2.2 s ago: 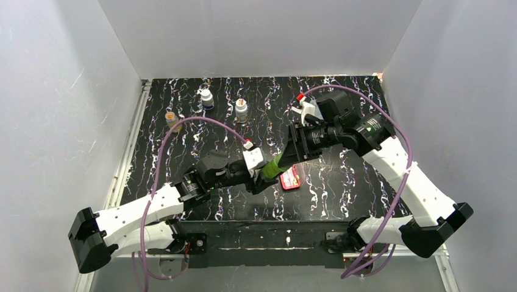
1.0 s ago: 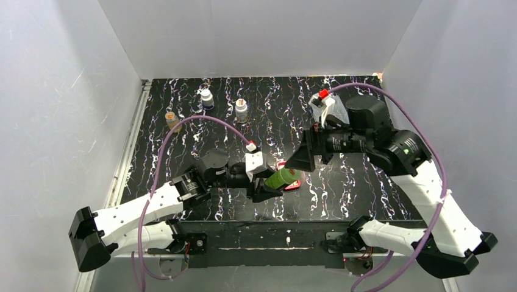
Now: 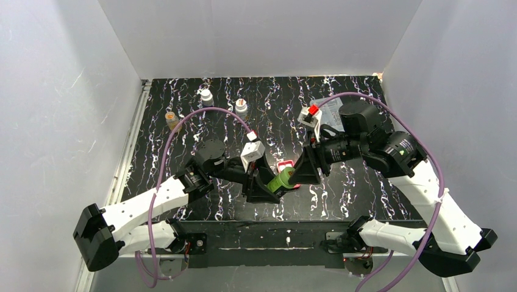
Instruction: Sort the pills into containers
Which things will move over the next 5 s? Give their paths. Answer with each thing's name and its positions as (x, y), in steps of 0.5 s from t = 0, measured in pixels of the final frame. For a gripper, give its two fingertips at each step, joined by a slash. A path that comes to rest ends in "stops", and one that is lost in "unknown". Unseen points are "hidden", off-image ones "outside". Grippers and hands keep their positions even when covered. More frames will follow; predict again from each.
green pill bottle: (280, 181) (279, 172) (276, 161) (280, 168) (280, 176) (279, 174) (278, 165) (277, 155) (279, 159) (278, 168) (279, 167)
robot's left gripper: (282, 190)/(279, 201) (282, 185)/(281, 197) (278, 164)/(282, 175) (281, 162)/(285, 174) (281, 184)/(280, 197) (283, 185)/(280, 197) (282, 172)/(283, 183) (276, 154)/(282, 166) (279, 164)/(281, 176) (280, 178)/(277, 190) (282, 180)/(278, 191)
robot's right gripper: (288, 181)/(292, 170) (287, 177)/(292, 167) (277, 156)/(288, 153) (275, 152)/(296, 149) (285, 165)/(295, 151) (283, 174)/(287, 162) (281, 163)/(287, 156) (274, 147)/(289, 147) (285, 144)/(304, 141) (286, 169)/(293, 154) (285, 170)/(288, 160)

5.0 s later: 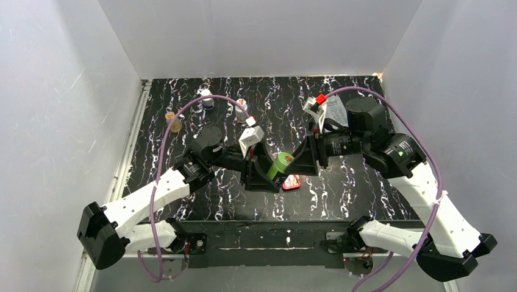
green pill bottle: (279, 167) (277, 155) (276, 146) (275, 158) (276, 166) (278, 167) (278, 156) (281, 153) (278, 154) (280, 164) (281, 164)
robot's left gripper: (282, 180)/(278, 191) (279, 163)/(281, 174) (273, 151)/(280, 161) (274, 160)/(276, 171) (279, 179)/(275, 190) (280, 176)/(278, 187) (276, 156)/(280, 167) (279, 152)/(284, 164) (280, 167)/(280, 178) (284, 177)/(280, 187) (283, 176)/(280, 186)
robot's right gripper: (285, 170)/(288, 160) (280, 158)/(287, 151) (271, 147)/(285, 146) (282, 149)/(299, 140) (282, 167)/(288, 152) (282, 164)/(286, 155) (275, 144)/(286, 143) (276, 141)/(296, 142) (290, 149)/(301, 140) (284, 159)/(290, 147) (284, 160)/(290, 149)

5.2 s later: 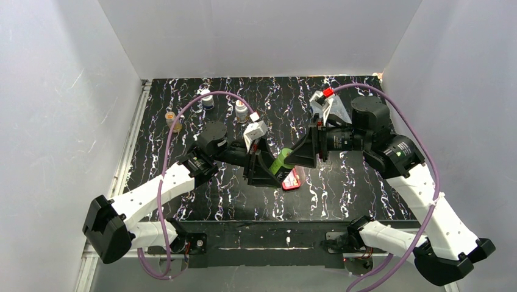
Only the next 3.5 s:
green pill bottle: (281, 164) (282, 159) (284, 150) (282, 154) (279, 163) (279, 164) (278, 158) (277, 147)
robot's left gripper: (283, 176)/(280, 185) (283, 163)/(283, 173) (282, 153)/(288, 164) (280, 153)/(284, 164) (282, 178)/(279, 188) (284, 179)/(279, 188) (285, 169)/(284, 178) (278, 154)/(282, 162)
robot's right gripper: (284, 160)/(289, 150) (283, 149)/(290, 144) (279, 137)/(290, 138) (290, 135)/(310, 136) (282, 160)/(290, 147) (279, 165)/(284, 154) (276, 155)/(282, 147) (279, 149)/(290, 146)

